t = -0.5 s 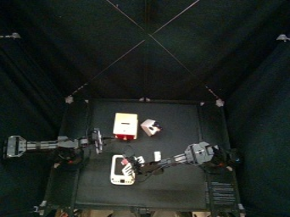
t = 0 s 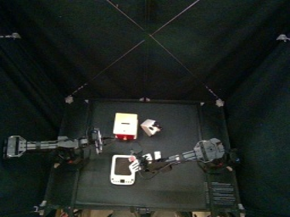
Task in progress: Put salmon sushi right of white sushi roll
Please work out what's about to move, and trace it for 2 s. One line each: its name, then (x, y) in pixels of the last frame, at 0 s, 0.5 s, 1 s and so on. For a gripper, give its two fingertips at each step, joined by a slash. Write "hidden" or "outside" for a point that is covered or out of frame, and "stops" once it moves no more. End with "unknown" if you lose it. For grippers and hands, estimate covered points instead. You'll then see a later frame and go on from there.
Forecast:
salmon sushi: (134, 162) (145, 156) (160, 154) (168, 158) (170, 158)
right gripper: (132, 165)/(138, 161) (143, 159)/(149, 156) (157, 156)/(164, 155) (164, 159)/(171, 159) (167, 159)/(174, 159)

